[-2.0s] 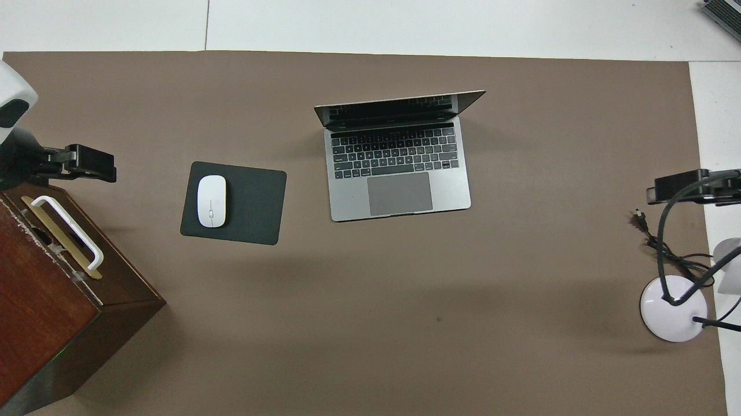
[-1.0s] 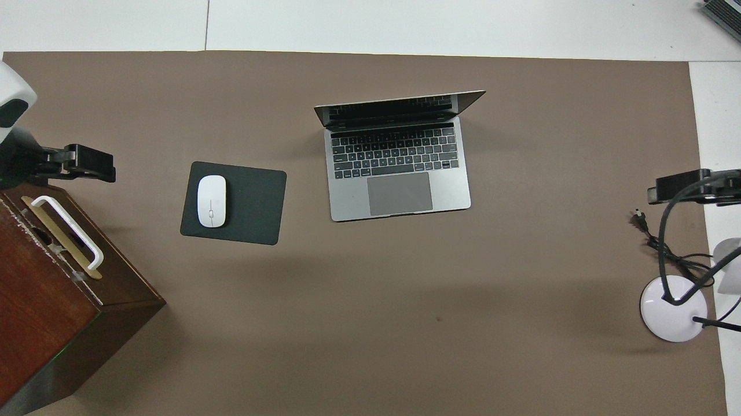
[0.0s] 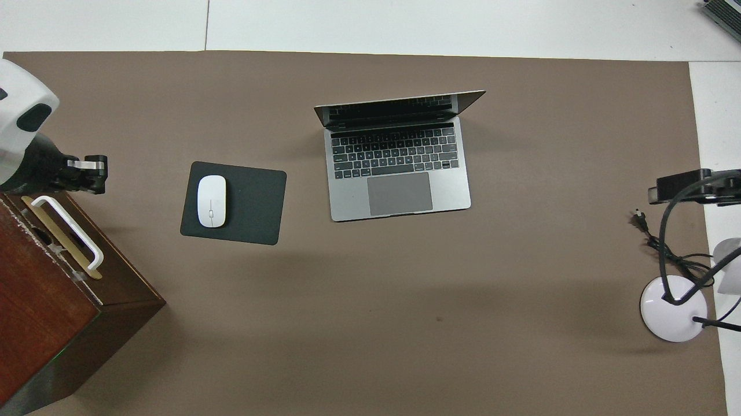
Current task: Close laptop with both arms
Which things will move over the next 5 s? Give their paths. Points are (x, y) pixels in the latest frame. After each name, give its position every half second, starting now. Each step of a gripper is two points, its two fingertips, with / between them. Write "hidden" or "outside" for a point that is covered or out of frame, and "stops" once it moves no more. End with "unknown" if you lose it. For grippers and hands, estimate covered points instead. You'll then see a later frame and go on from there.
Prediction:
robot's left gripper: (97, 185)/(97, 185) (132, 193)/(131, 193) (179, 190)/(178, 191) (202, 193)/(202, 193) (244, 197)/(244, 197) (274, 191)/(274, 192) (301, 196)/(301, 196) (329, 201)/(329, 201) (337, 200)/(338, 200) (344, 195)/(344, 196) (344, 198)/(344, 199)
robot's right gripper: (718, 197)/(654, 195) (718, 197)/(654, 195) (720, 196)/(656, 196) (696, 197)/(673, 198) (683, 194)/(683, 194) (668, 160)/(668, 160) (597, 131)/(597, 131) (534, 106)/(533, 106) (502, 87)/(501, 87) (468, 76)/(468, 76) (449, 58)/(448, 58)

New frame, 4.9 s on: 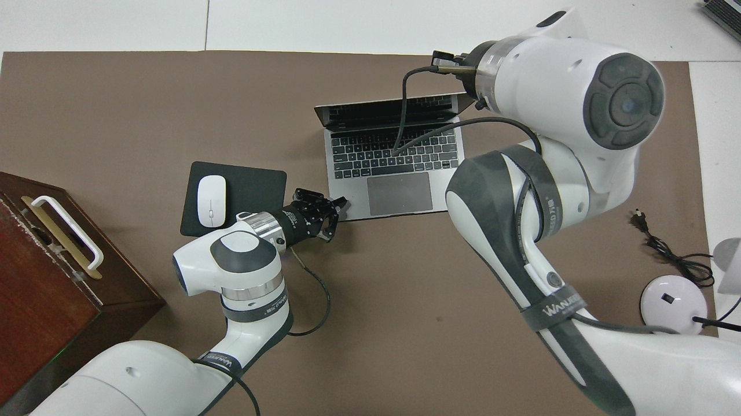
robot's right gripper: (451, 61)/(450, 61) (442, 48)/(441, 48) (427, 45)/(427, 45) (419, 58)/(418, 58) (417, 65)/(416, 65) (418, 84)/(417, 84) (416, 93)/(415, 93) (412, 106)/(411, 106) (408, 115)/(408, 115) (408, 129)/(408, 129) (406, 140)/(405, 140)

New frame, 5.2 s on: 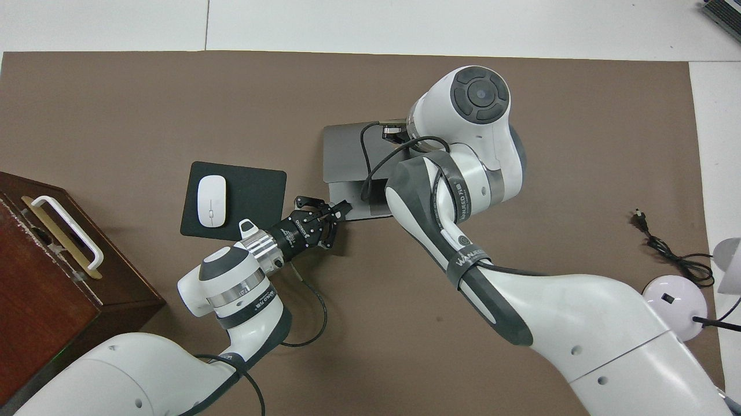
robot's right gripper: (406, 141)/(405, 141) (406, 148)/(406, 148) (408, 155)/(408, 155) (410, 160)/(410, 160) (413, 164)/(413, 164) (413, 166)/(413, 166) (413, 166)/(413, 166) (416, 157)/(415, 157) (431, 140)/(431, 140) (472, 120)/(472, 120) (524, 115)/(523, 115)

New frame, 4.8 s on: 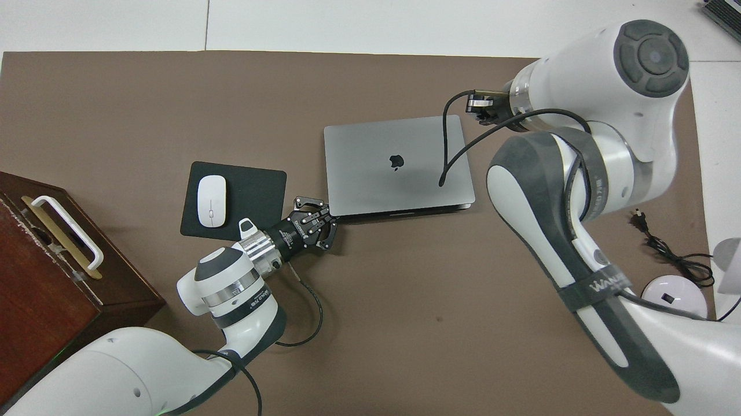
robot's left gripper: (344, 200)/(344, 200) (343, 200)/(344, 200) (338, 197)/(338, 197) (328, 192)/(329, 193) (315, 189)/(316, 189) (312, 182)/(312, 183) (315, 177)/(316, 177) (319, 157)/(319, 157) (308, 142)/(309, 143) (278, 124)/(278, 124) (247, 112)/(247, 112)
robot's right gripper: (505, 115)/(504, 115) (554, 119)/(554, 119) (596, 128)/(596, 128) (633, 143)/(633, 143) (653, 163)/(652, 163) (664, 173)/(660, 173) (707, 173)/(651, 172) (716, 177)/(648, 175) (709, 183)/(643, 181) stops

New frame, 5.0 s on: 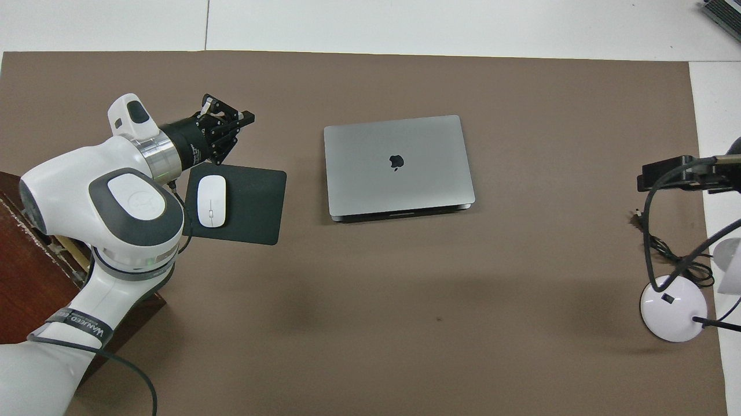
robot's left gripper: (246, 111)/(246, 112) (188, 125)/(187, 125) (145, 143)/(145, 143) (108, 157)/(108, 157) (93, 198)/(91, 198) (112, 205)/(64, 218) (122, 199)/(65, 210) (103, 190)/(38, 200) (103, 189)/(38, 197) (103, 186)/(38, 191) (108, 180)/(44, 185)

